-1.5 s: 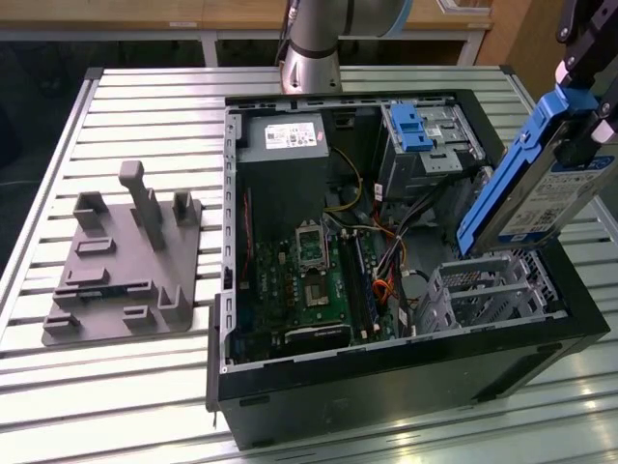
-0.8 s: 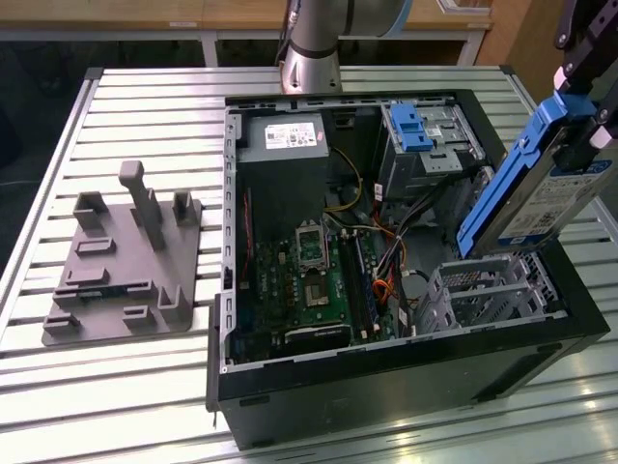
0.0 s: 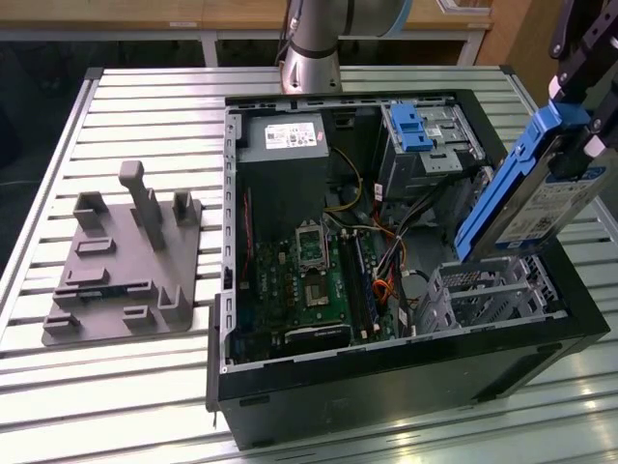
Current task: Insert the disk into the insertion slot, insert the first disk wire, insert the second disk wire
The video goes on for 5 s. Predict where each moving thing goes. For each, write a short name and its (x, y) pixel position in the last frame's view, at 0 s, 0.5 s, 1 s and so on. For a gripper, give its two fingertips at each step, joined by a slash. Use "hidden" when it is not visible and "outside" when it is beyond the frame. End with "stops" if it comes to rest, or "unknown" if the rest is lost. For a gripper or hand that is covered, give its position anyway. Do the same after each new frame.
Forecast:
hard disk in blue caddy: (542, 184) (539, 188) (537, 192) (536, 194) (535, 195) (534, 196) (533, 198) (531, 201) (530, 204) (528, 207) (526, 209)
gripper: (542, 124)/(561, 147) (540, 128)/(559, 151) (538, 132)/(557, 155) (536, 135)/(555, 158) (536, 135)/(555, 158) (535, 138)/(554, 160) (534, 140)/(552, 163) (533, 142)/(551, 165) (532, 145)/(550, 167) (530, 148)/(548, 170) (529, 151)/(547, 173)

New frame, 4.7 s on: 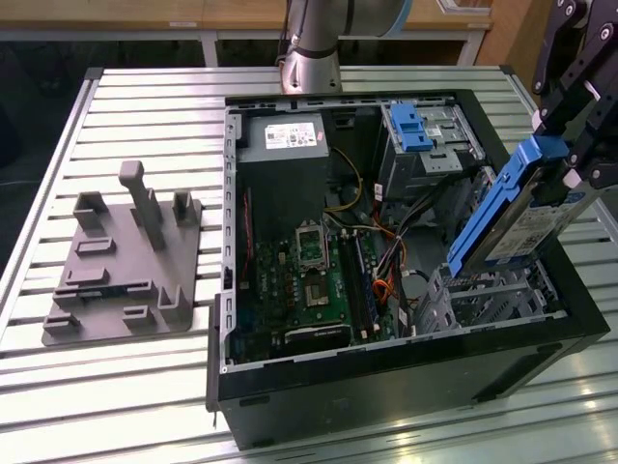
hard disk in blue caddy: (527, 208) (526, 211) (524, 213) (523, 216) (521, 220) (519, 224) (516, 227) (514, 231) (510, 237) (506, 243) (503, 248)
gripper: (530, 149)/(548, 172) (528, 152)/(546, 175) (527, 155)/(545, 177) (526, 157)/(543, 180) (524, 161)/(542, 183) (523, 164)/(540, 186) (521, 167)/(538, 189) (519, 172)/(535, 194) (516, 176)/(533, 198) (513, 182)/(530, 203) (510, 189)/(526, 210)

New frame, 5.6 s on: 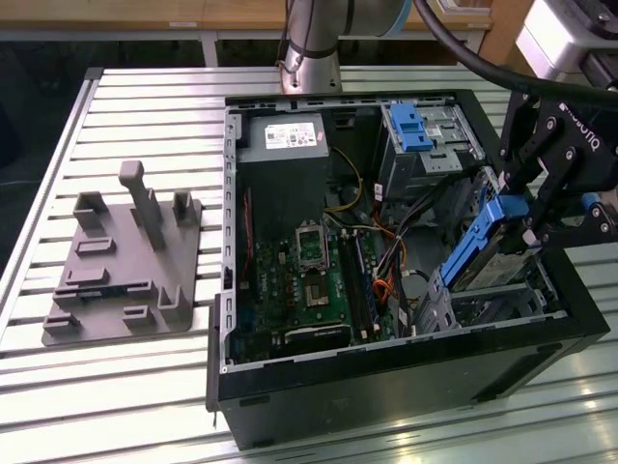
hard disk in blue caddy: (498, 255) (470, 298) (464, 306) stops
gripper: (506, 197)/(521, 219) (503, 195)/(523, 223) (501, 190)/(527, 226) (501, 190)/(527, 226) (501, 190)/(527, 226) (501, 190)/(527, 226) (504, 192)/(530, 228) (504, 191)/(530, 226) (493, 178)/(518, 211) (493, 180)/(519, 211) (501, 188)/(529, 217)

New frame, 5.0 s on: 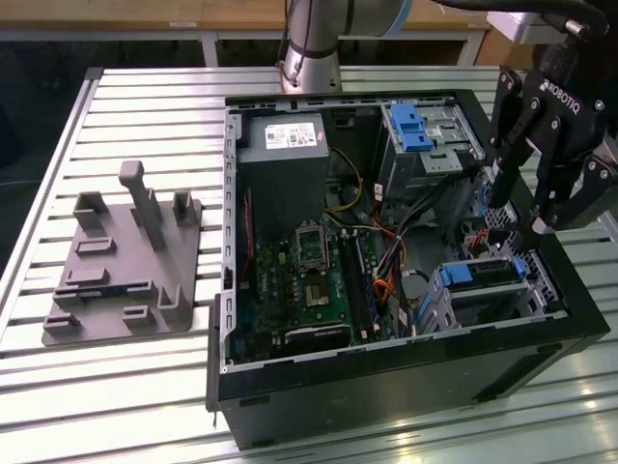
gripper: (501, 188)/(529, 217) (515, 194)/(547, 220) (533, 191)/(566, 216) (542, 190)/(575, 214) (538, 191)/(567, 216) (527, 187)/(555, 210) (516, 183)/(541, 206) (510, 186)/(535, 207) (510, 194)/(529, 211) (510, 201)/(524, 213) (507, 203)/(521, 215)

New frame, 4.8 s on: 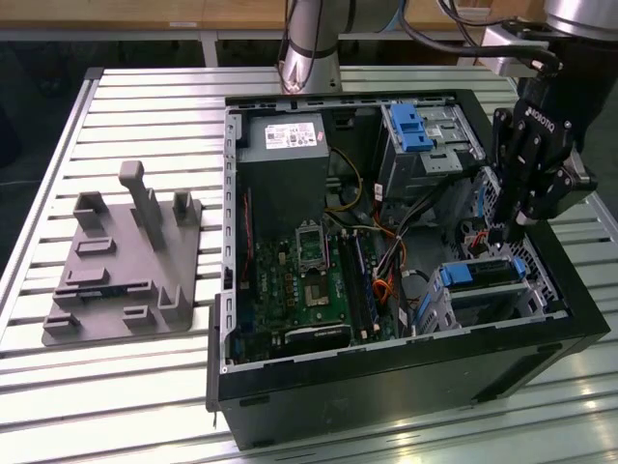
gripper: (509, 203)/(523, 215) (504, 202)/(518, 214) (503, 204)/(516, 216) (503, 204)/(516, 216) (503, 204)/(516, 216) (502, 205)/(516, 217) (501, 204)/(514, 216) (502, 206)/(515, 218) (502, 207)/(515, 219) (504, 210)/(512, 217) (506, 212)/(510, 215)

